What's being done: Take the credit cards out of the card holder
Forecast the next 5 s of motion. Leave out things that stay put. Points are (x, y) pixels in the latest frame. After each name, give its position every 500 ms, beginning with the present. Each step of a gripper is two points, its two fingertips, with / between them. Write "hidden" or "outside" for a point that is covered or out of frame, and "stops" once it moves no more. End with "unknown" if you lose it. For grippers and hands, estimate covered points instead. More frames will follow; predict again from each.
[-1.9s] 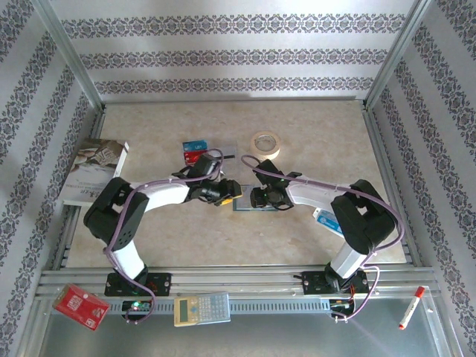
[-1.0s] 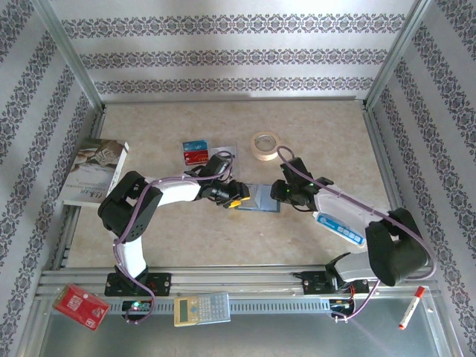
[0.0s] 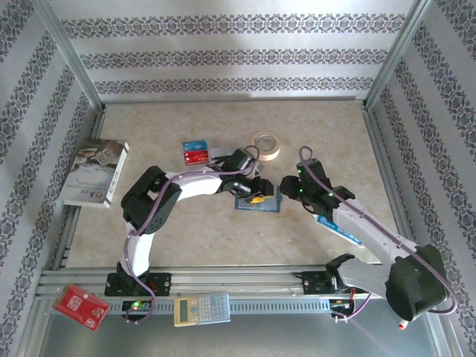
white card with black stripe: (250, 196) (248, 196) (248, 196) (248, 196) (249, 196) (251, 196) (254, 196) (257, 196) stops
robot's left gripper: (265, 199)/(274, 196) (221, 187)/(232, 181) (227, 192)/(234, 186) (241, 200)/(248, 195) (241, 202)/(247, 199) (245, 204)/(251, 202) (253, 199)/(258, 197) (267, 196)/(273, 193) (256, 196)/(261, 193) (255, 200)/(260, 197) (258, 200)/(260, 199)
robot's right gripper: (285, 182)/(295, 186) (248, 189)/(264, 188) (251, 198)/(263, 197) (253, 198)/(263, 198) (254, 197)/(263, 197) (254, 196)/(262, 197) (261, 184)/(269, 187) (280, 176)/(288, 180) (271, 194)/(276, 195) (268, 197)/(273, 198) (267, 197)/(272, 198)

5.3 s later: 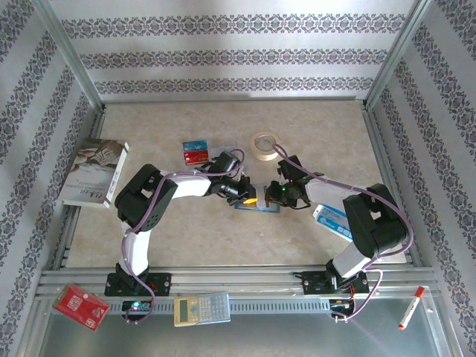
white card with black stripe: (260, 196) (247, 195) (245, 178) (252, 167) (250, 160) (246, 156) (242, 153) (237, 150) (231, 151) (224, 152) (222, 154)
robot's left gripper: (257, 199)/(258, 199) (245, 196)/(245, 196) (242, 181)/(243, 181) (247, 170)/(247, 170) (244, 164)/(245, 164) (242, 153)/(243, 148) (244, 147)/(244, 147) (232, 140)/(233, 140) (221, 141)/(221, 141) (225, 144)/(225, 145) (225, 150)/(225, 150)
robot's right gripper: (267, 197)/(272, 198) (269, 195)/(274, 197) (262, 170)/(271, 175) (252, 159)/(257, 165) (254, 156)/(254, 157) (251, 153)/(251, 153) (252, 148)/(252, 149) (266, 149)/(273, 160) (270, 156)/(283, 166) (271, 159)/(285, 169) (272, 158)/(285, 169)

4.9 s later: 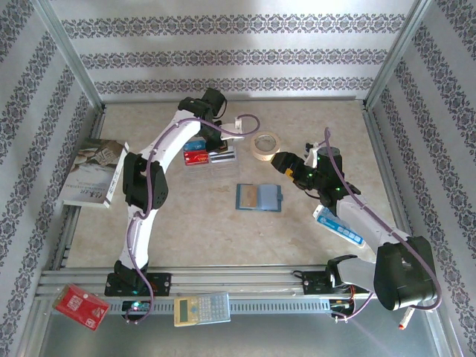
robot's left gripper: (225, 150)/(225, 150) (226, 151)/(226, 151) (227, 152)/(227, 156) (226, 147)/(227, 150) (228, 138)/(230, 145) (235, 154)/(240, 161) (230, 152)/(236, 160) (225, 149)/(231, 158) (216, 148)/(229, 160) (188, 160)/(210, 163) (197, 173)/(219, 171)
robot's right gripper: (272, 158)/(285, 169) (272, 159)/(285, 170) (272, 159)/(285, 171) (272, 159)/(285, 171) (271, 161)/(284, 173) (270, 163)/(283, 175) (270, 163)/(283, 175) (270, 164)/(283, 176) (260, 181)/(276, 189) (247, 194)/(266, 193) (255, 196)/(271, 195)

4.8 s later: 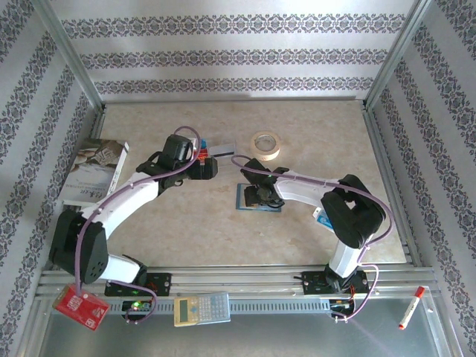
orange card with black stripe: (250, 196) (251, 196) (253, 195) (253, 195) (253, 195) (253, 195) (257, 194) (264, 195) stops
robot's left gripper: (189, 166)/(214, 166) (212, 181)/(225, 178) (243, 205)/(249, 202) (243, 203)/(248, 200) (244, 202)/(250, 200) (246, 203)/(252, 201) (255, 201)/(260, 198) (270, 195)/(274, 192) (264, 196)/(269, 194) (258, 198)/(262, 196) (262, 198)/(265, 196)
robot's right gripper: (251, 198)/(269, 196) (256, 196)/(271, 195) (258, 195)/(271, 195) (259, 195)/(271, 195) (260, 195)/(270, 195) (258, 194)/(268, 195) (263, 193)/(274, 196) (282, 182)/(293, 187) (280, 188)/(286, 190) (271, 198)/(278, 200) (269, 198)/(275, 200)

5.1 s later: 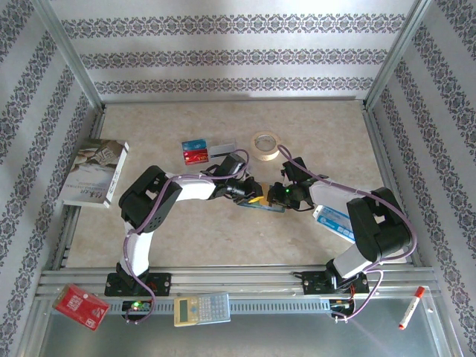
orange card with black stripe: (266, 195) (245, 176) (225, 158) (212, 143) (201, 141) (196, 154) (197, 160) stops
robot's left gripper: (262, 197)/(264, 196) (254, 192)/(255, 192) (221, 160)/(221, 160) (194, 144)/(195, 145) (195, 142)/(195, 142) (193, 153)/(193, 153) (193, 161)/(193, 161) (195, 159)/(195, 159) (195, 161)/(195, 161) (197, 150)/(198, 154) (199, 134)/(204, 142)
robot's right gripper: (269, 198)/(275, 200) (272, 197)/(277, 199) (273, 174)/(285, 179) (279, 163)/(298, 173) (284, 161)/(302, 172) (284, 160)/(302, 172) (284, 160)/(302, 173) (284, 161)/(301, 173) (283, 161)/(300, 173) (282, 161)/(299, 174) (262, 176)/(284, 181)

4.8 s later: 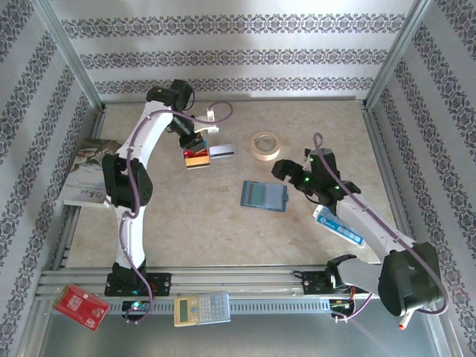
green card: (256, 194) (256, 194) (256, 194) (257, 194) (257, 194) (257, 194) (257, 194) (263, 195) (270, 195) (274, 196) (274, 196)
robot's left gripper: (202, 145)/(203, 150) (184, 128)/(198, 133) (191, 155)/(206, 151) (219, 182)/(227, 178) (247, 202)/(251, 200) (247, 201)/(251, 199) (249, 201)/(254, 199) (254, 201)/(259, 199) (262, 197)/(266, 195) (272, 196)/(277, 194) (263, 197)/(267, 196)
robot's right gripper: (275, 167)/(294, 177) (251, 189)/(274, 189) (257, 198)/(277, 196) (259, 197)/(276, 196) (262, 196)/(276, 196) (262, 196)/(276, 196) (262, 195)/(275, 196) (262, 193)/(274, 195) (274, 182)/(287, 189) (288, 178)/(299, 185) (277, 193)/(283, 195)

